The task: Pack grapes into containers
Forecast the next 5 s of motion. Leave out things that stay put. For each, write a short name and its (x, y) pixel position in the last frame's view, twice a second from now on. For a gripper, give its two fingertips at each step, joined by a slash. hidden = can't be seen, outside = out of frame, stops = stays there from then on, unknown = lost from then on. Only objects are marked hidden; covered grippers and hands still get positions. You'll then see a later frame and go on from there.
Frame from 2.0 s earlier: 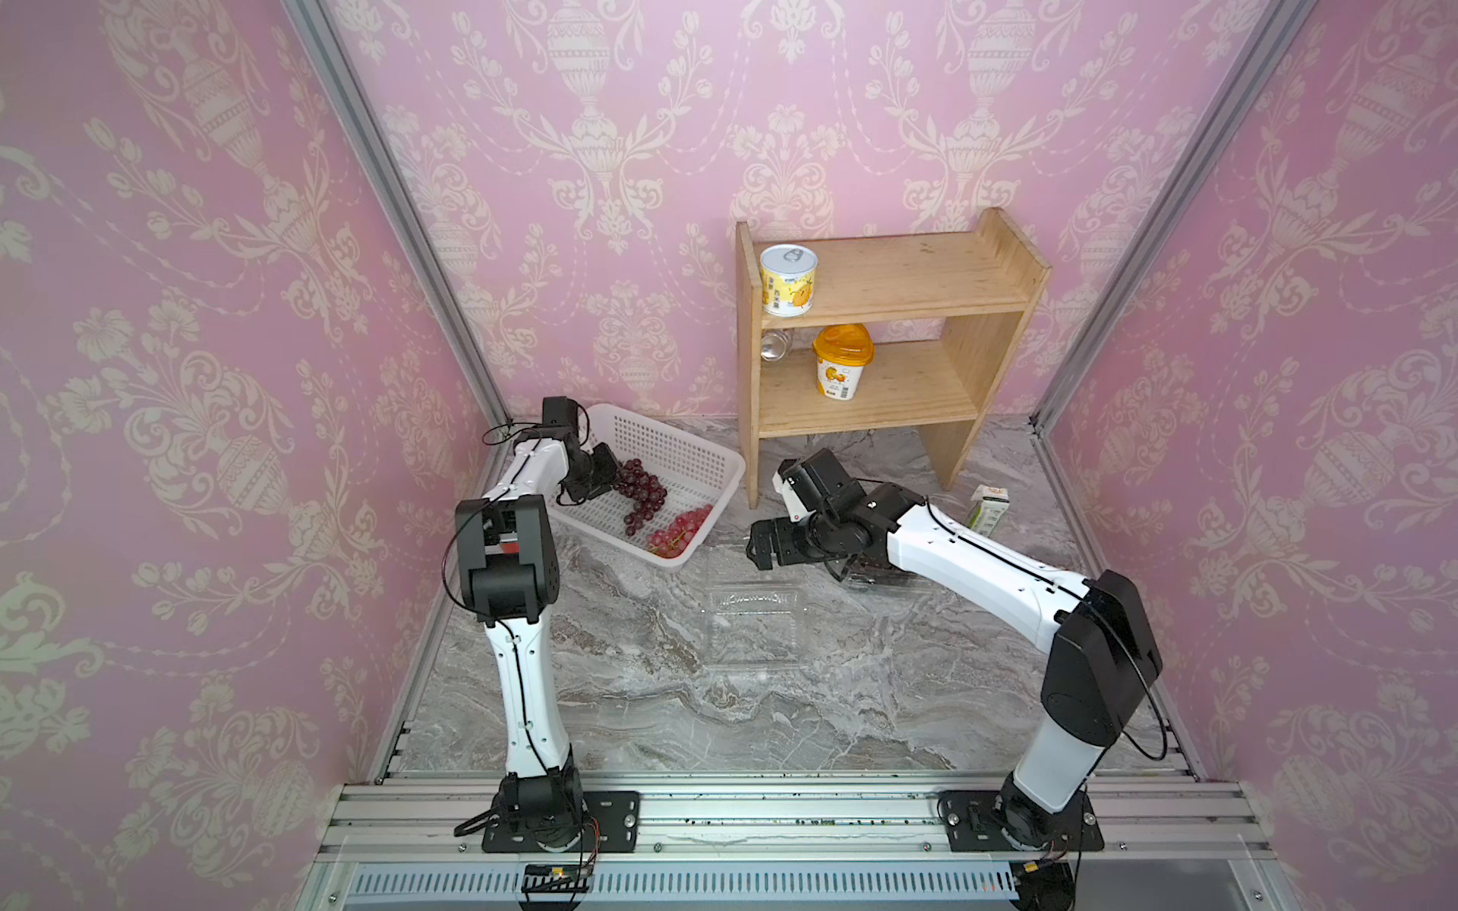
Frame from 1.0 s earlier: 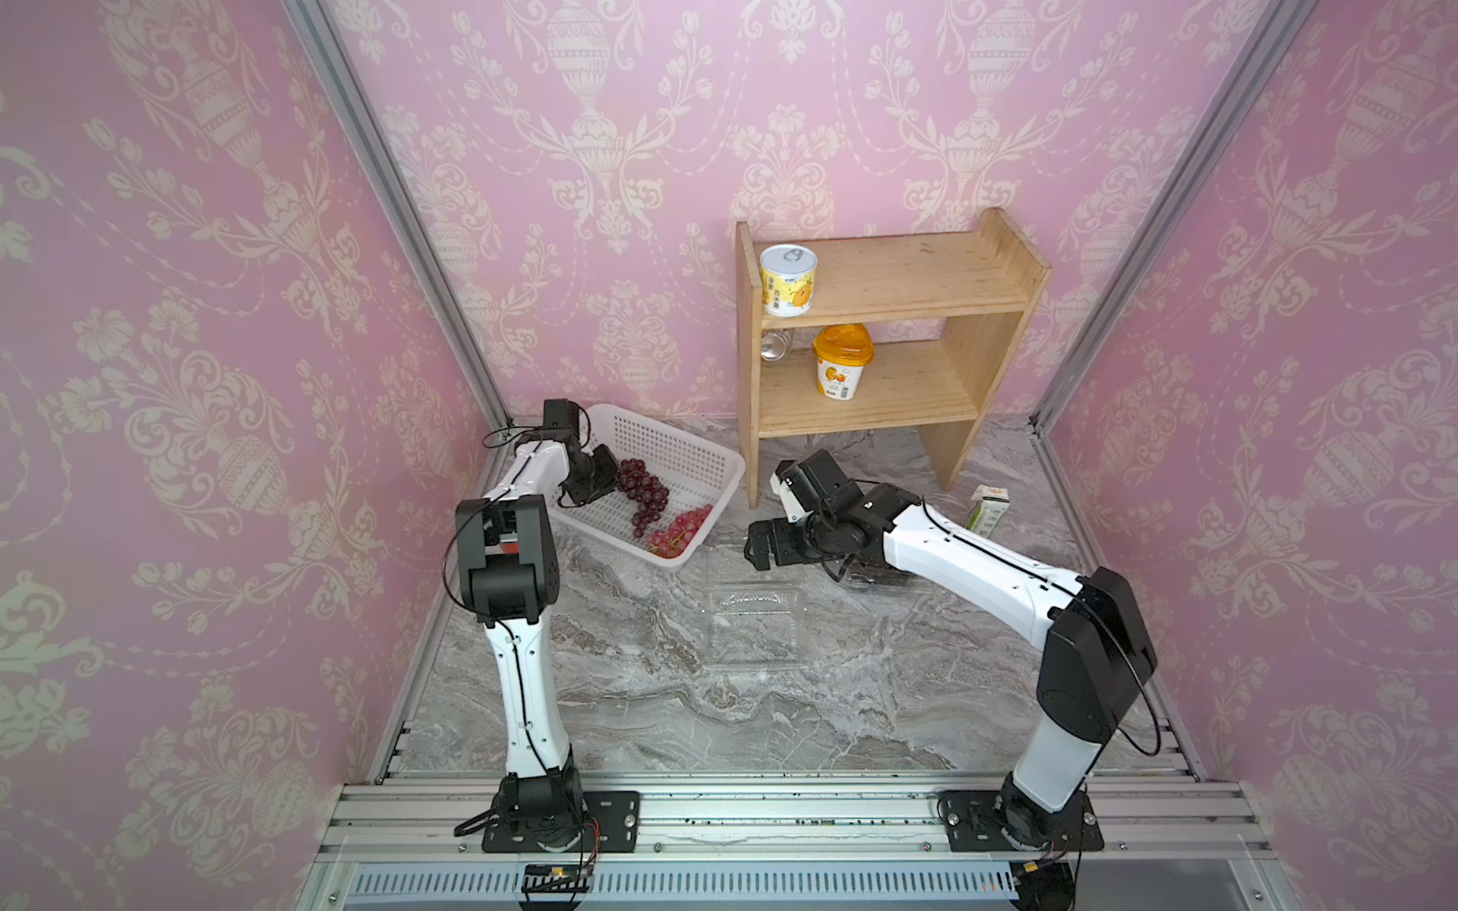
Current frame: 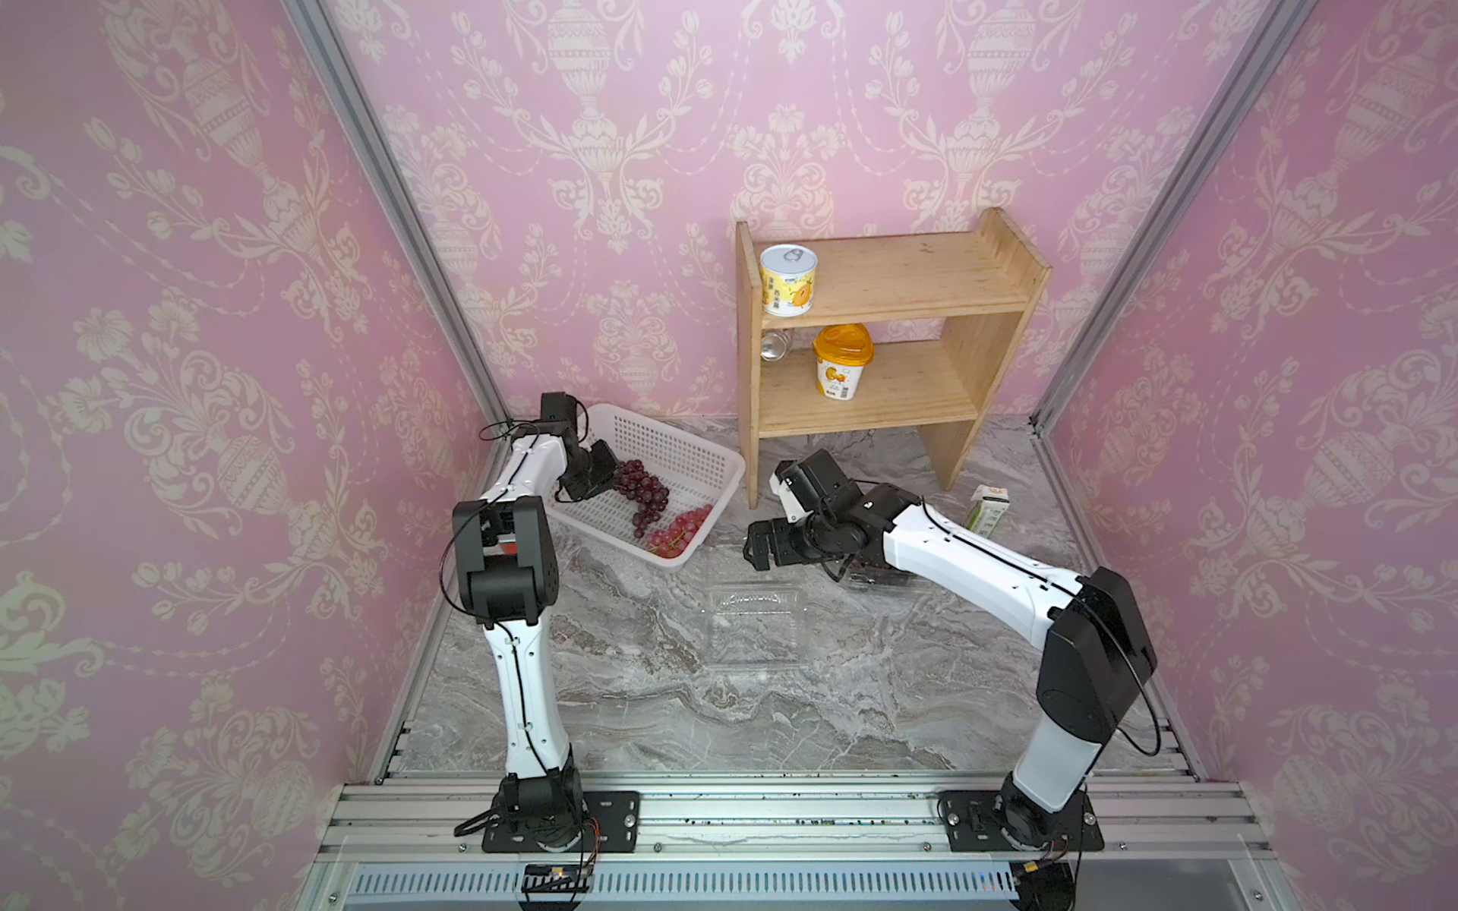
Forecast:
dark purple grape bunch: (645, 494) (645, 494) (645, 494) (645, 494) (645, 494) (645, 494) (642, 485) (636, 468) (631, 451) (658, 450) (685, 449)
robot's left gripper: (611, 484)/(619, 478) (612, 484)/(619, 478) (615, 483)/(622, 478) (616, 483)/(622, 478) (617, 482)/(620, 480) (619, 481)/(619, 480) (617, 477)/(618, 476) (613, 442)/(614, 441) (620, 406)/(621, 405) (639, 386)/(641, 385) (676, 387)/(677, 387)
robot's right gripper: (746, 553)/(798, 546) (746, 553)/(798, 546) (746, 554)/(798, 548) (746, 554)/(798, 548) (746, 554)/(798, 548) (746, 554)/(798, 548) (746, 554)/(798, 548) (746, 553)/(798, 548) (750, 545)/(803, 540) (764, 532)/(819, 527) (791, 540)/(849, 535)

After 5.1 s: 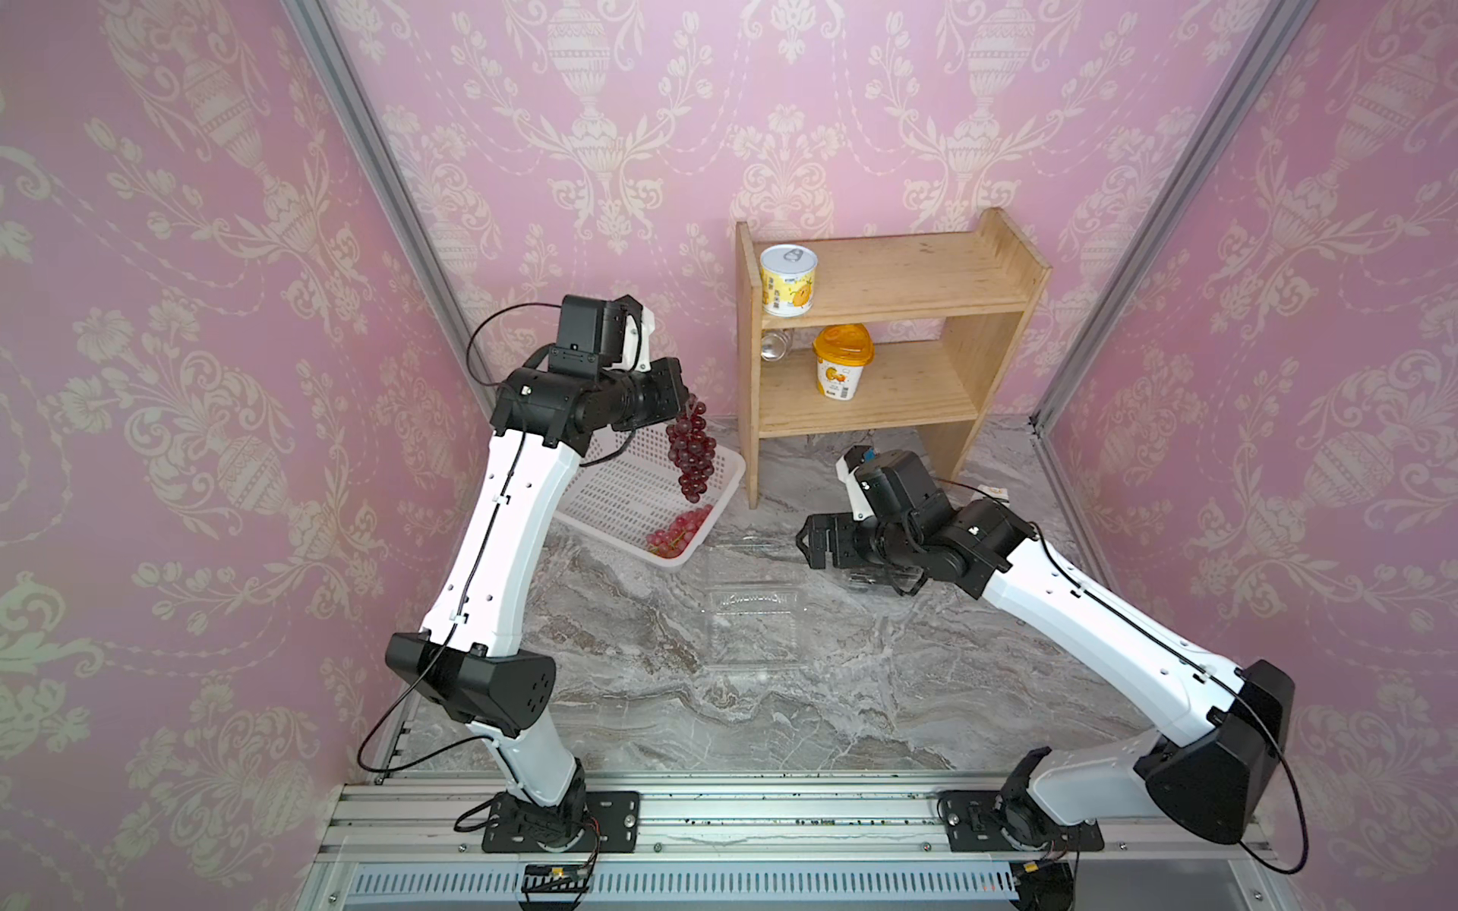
dark purple grape bunch: (690, 449) (722, 506) (741, 541) (748, 573) (731, 599) (734, 609) (749, 616) (763, 622) stops
robot's left gripper: (685, 395)/(686, 394) (724, 459)/(725, 458) (725, 496)/(727, 495) (738, 537)/(739, 537) (735, 551)/(736, 551) (741, 575)/(743, 575) (770, 594)/(771, 594) (774, 614)/(775, 614) (741, 604)/(791, 601) (661, 562)/(714, 544) (662, 580)/(713, 561)
robot's right gripper: (799, 539)/(857, 535) (840, 552)/(899, 554) (853, 568)/(912, 571) (856, 574)/(916, 577) (857, 575)/(916, 578) (856, 578)/(916, 581) (855, 579)/(915, 582) (856, 578)/(915, 582) (831, 594)/(889, 593) (775, 607)/(829, 604) (729, 611)/(782, 607)

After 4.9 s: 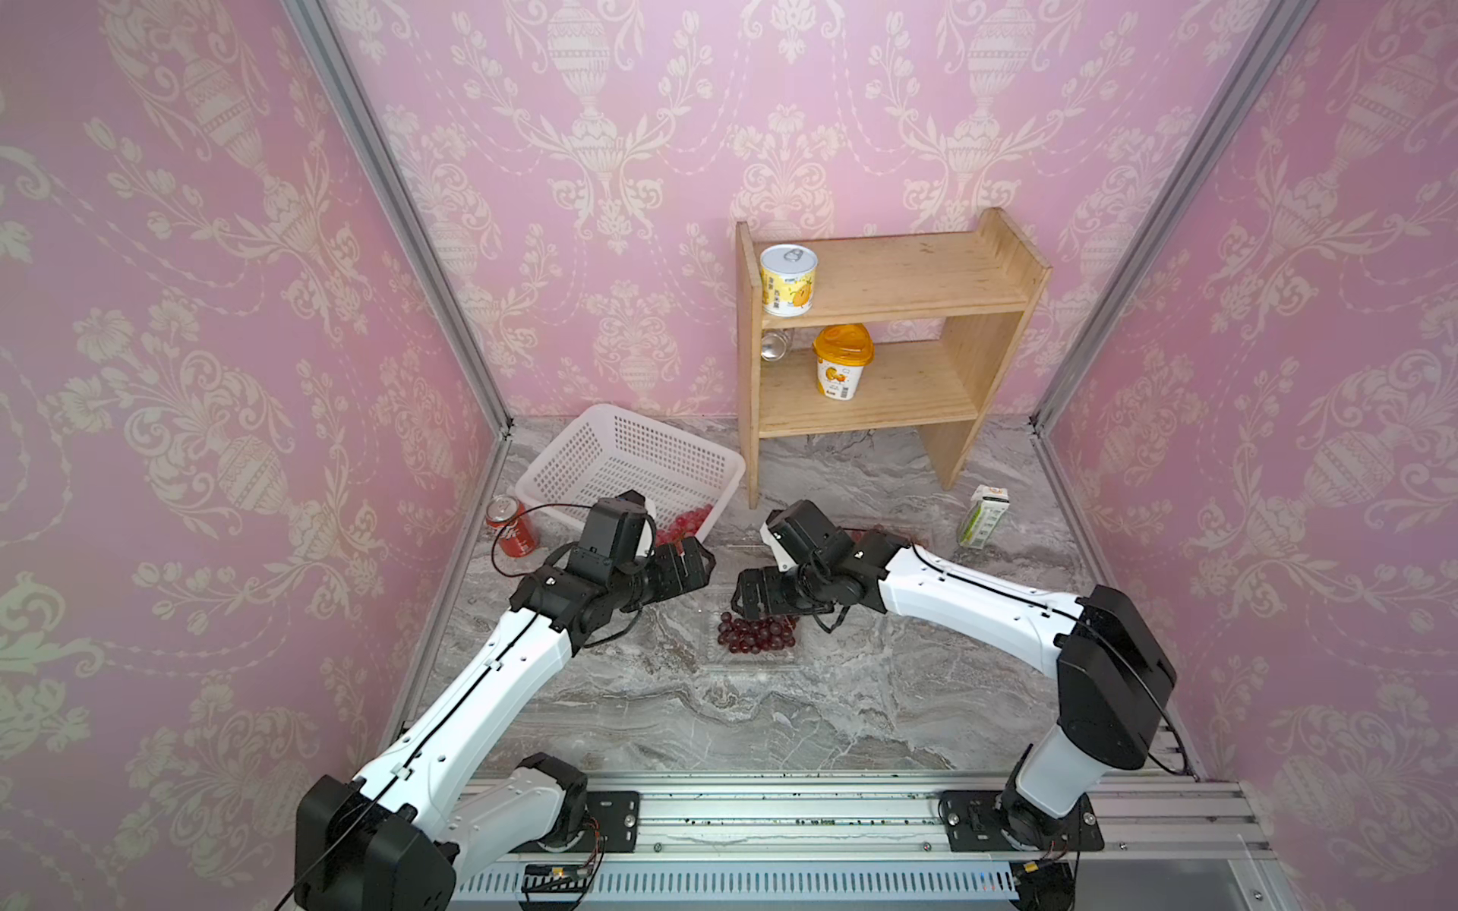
light red grape bunch: (679, 533) (679, 533) (679, 533) (679, 533) (679, 533) (679, 533) (679, 533) (679, 533) (679, 533) (684, 514) (682, 502)
robot's left gripper: (662, 580)/(714, 562) (665, 580)/(715, 560) (662, 572)/(712, 551) (659, 557)/(708, 535) (629, 500)/(676, 474) (644, 513)/(683, 500) (657, 519)/(686, 512) (671, 521)/(685, 518) (678, 520)/(684, 519) (675, 506)/(682, 504) (670, 487)/(678, 485)
robot's right gripper: (733, 605)/(785, 601) (727, 616)/(779, 612) (731, 621)/(785, 616) (731, 633)/(784, 625) (736, 618)/(790, 605) (754, 532)/(807, 527) (759, 538)/(811, 534) (760, 536)/(812, 533) (760, 541)/(812, 538) stops

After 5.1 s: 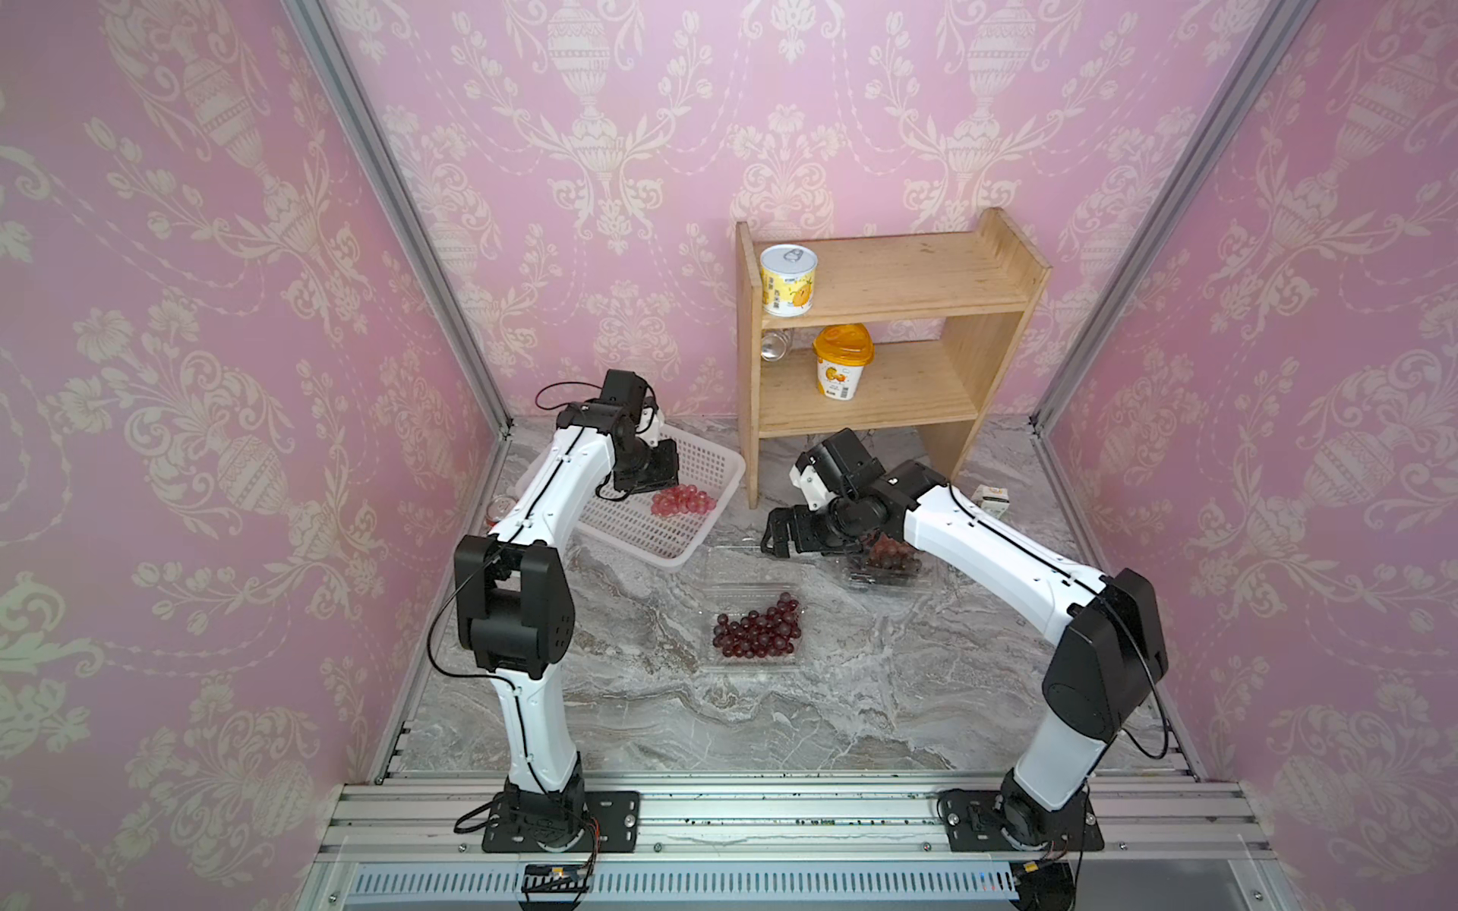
light red grape bunch: (681, 501) (684, 490) (731, 540) (748, 585) (747, 615) stops
robot's left gripper: (669, 484)/(677, 482) (676, 474)/(684, 473) (719, 519)/(729, 518) (739, 572)/(749, 572) (737, 594)/(747, 593) (738, 602)/(749, 602) (724, 606)/(750, 605) (676, 539)/(732, 529) (634, 532)/(690, 516) (633, 548)/(689, 532) (634, 552)/(689, 537)
robot's right gripper: (764, 547)/(816, 546) (769, 557)/(821, 557) (792, 567)/(846, 566) (811, 597)/(866, 596) (811, 601)/(865, 600) (807, 601)/(861, 601) (803, 606)/(857, 606) (775, 613)/(826, 611) (718, 588)/(765, 586) (713, 596)/(759, 595) (735, 574)/(782, 576)

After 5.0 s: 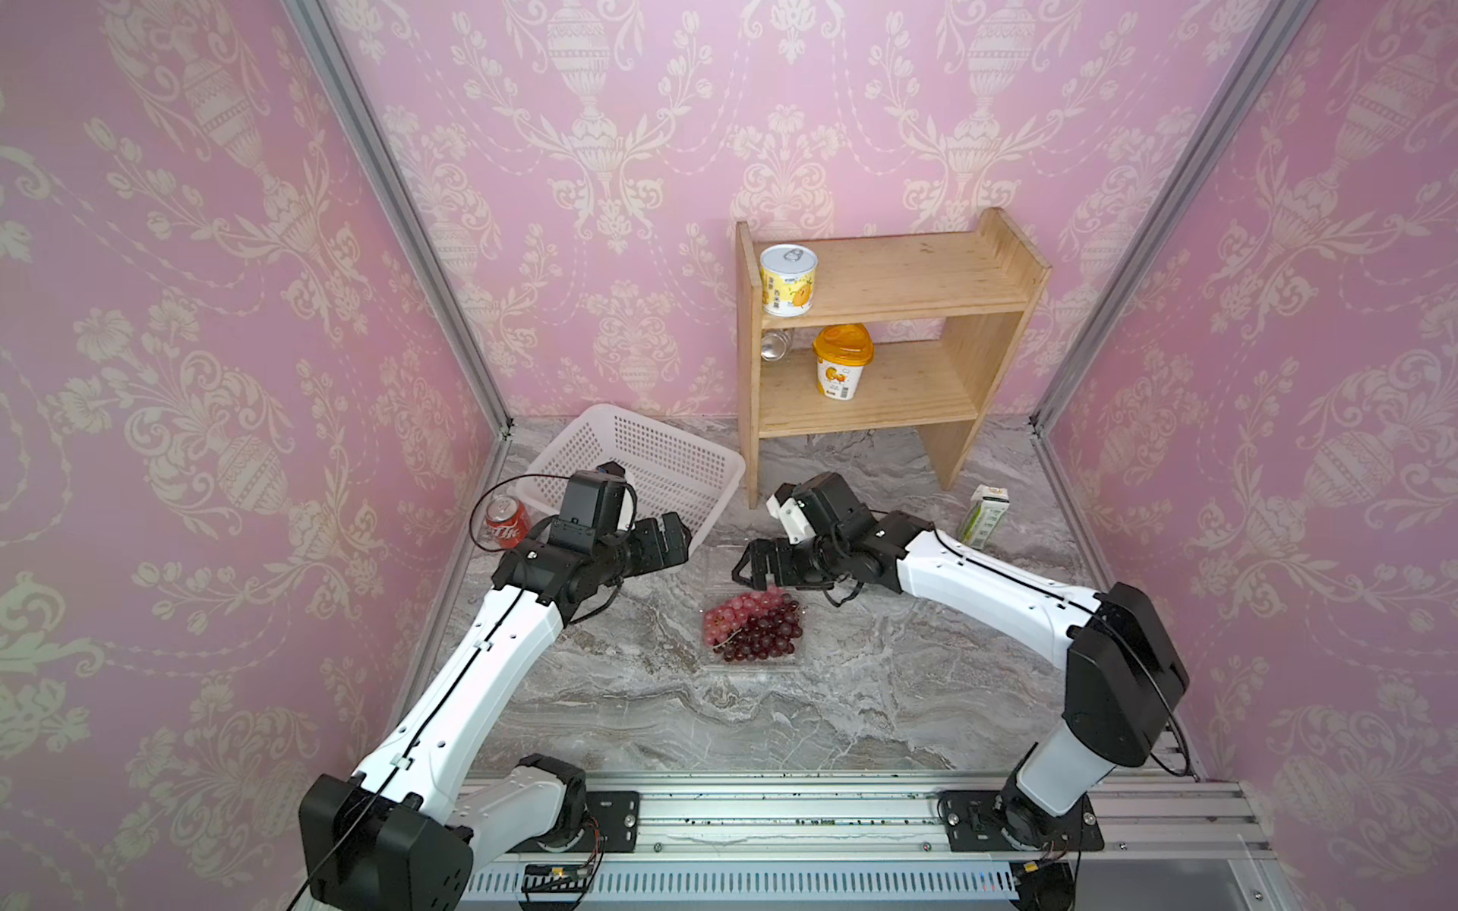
dark purple grape bunch: (759, 633) (759, 633) (759, 633) (759, 633) (759, 633) (759, 633) (761, 633) (763, 633) (769, 634) (786, 635) (797, 631)
light red grape bunch: (743, 613) (743, 608) (743, 608) (743, 608) (743, 608) (743, 608) (743, 608) (744, 609) (748, 611) (763, 615) (772, 615)
robot's left gripper: (634, 552)/(689, 537) (642, 583)/(694, 566) (649, 608)/(698, 587) (657, 608)/(704, 586) (657, 617)/(703, 594) (662, 622)/(706, 598) (665, 622)/(709, 598) (666, 621)/(710, 597) (669, 605)/(713, 581) (683, 559)/(725, 534) (697, 556)/(737, 528)
robot's right gripper: (735, 574)/(782, 576) (773, 570)/(818, 576) (761, 563)/(806, 571) (765, 566)/(805, 572) (771, 569)/(810, 574) (773, 560)/(803, 564) (780, 558)/(797, 561) (787, 556)/(790, 557) (796, 546)/(797, 547) (809, 543)/(810, 543) (818, 535)/(818, 535)

